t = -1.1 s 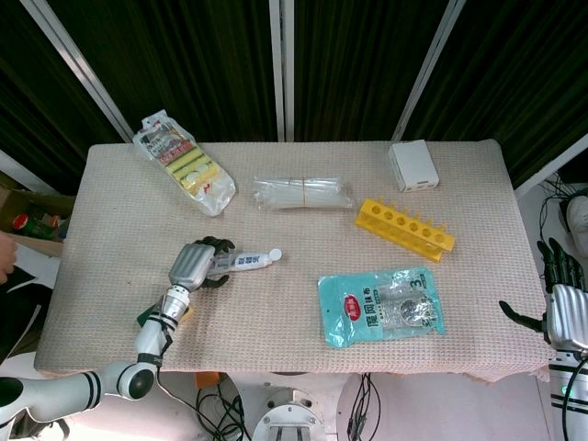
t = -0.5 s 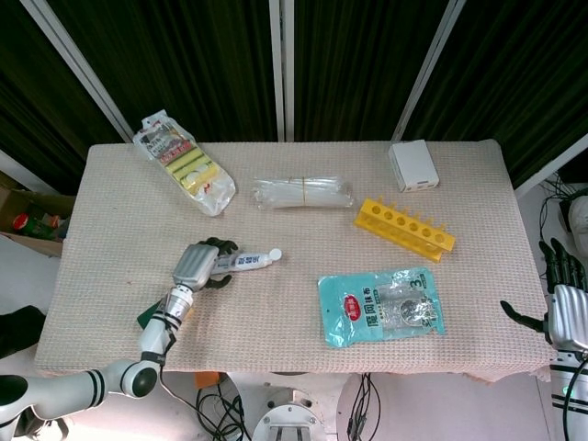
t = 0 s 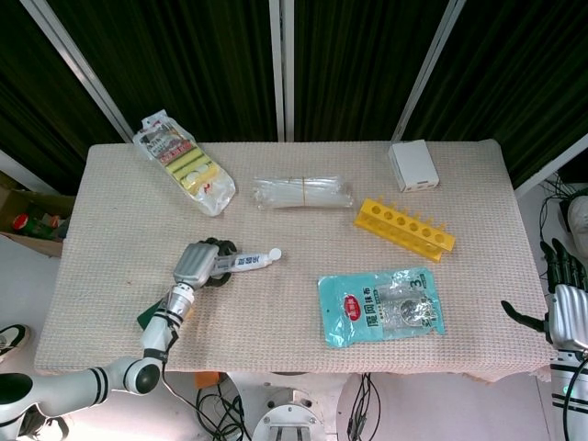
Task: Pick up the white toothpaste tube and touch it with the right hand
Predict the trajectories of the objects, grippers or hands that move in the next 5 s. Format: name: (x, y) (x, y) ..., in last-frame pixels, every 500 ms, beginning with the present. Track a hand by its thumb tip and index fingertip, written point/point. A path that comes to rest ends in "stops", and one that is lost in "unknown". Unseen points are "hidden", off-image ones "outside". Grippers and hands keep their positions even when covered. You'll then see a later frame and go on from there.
white toothpaste tube: (242, 262) (241, 259) (246, 253) (256, 252) (269, 256) (290, 255) (297, 252) (297, 251) stops
left robot hand: (230, 273)/(235, 252) (231, 269)/(233, 253) (233, 265)/(234, 251) (243, 265)/(239, 252) (255, 270)/(251, 254) (276, 269)/(270, 252) (283, 266)/(277, 250) (284, 264)/(278, 248) stops
right robot hand: (502, 301)/(541, 242) (501, 302)/(540, 242) (499, 302)/(537, 243) (490, 300)/(525, 240) (453, 287)/(477, 221) (338, 266)/(348, 190) (277, 244)/(278, 181) (276, 240)/(275, 185) (289, 238)/(286, 185) (296, 237)/(294, 186) (292, 238)/(290, 188)

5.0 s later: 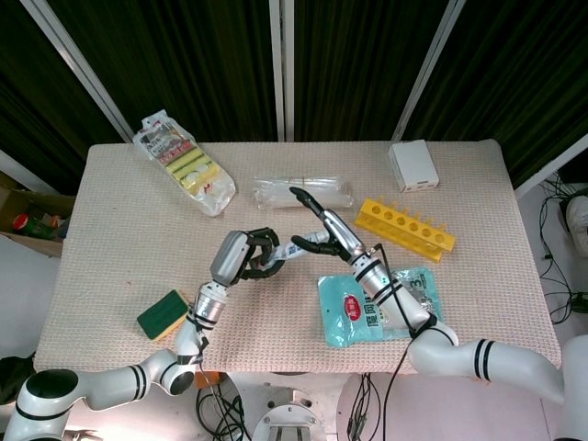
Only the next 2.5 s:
white toothpaste tube: (294, 248) (290, 246) (285, 245) (278, 248) (254, 247) (257, 258)
left robot hand: (283, 261)/(277, 245) (280, 257)/(274, 243) (282, 255)/(273, 239) (286, 255)/(274, 237) (260, 253)/(250, 237) (247, 272)/(258, 228)
right robot hand: (292, 238)/(290, 188) (297, 231)/(293, 191) (303, 226)/(294, 190) (302, 227)/(291, 190) (379, 192)/(376, 150) (395, 203)/(400, 152)

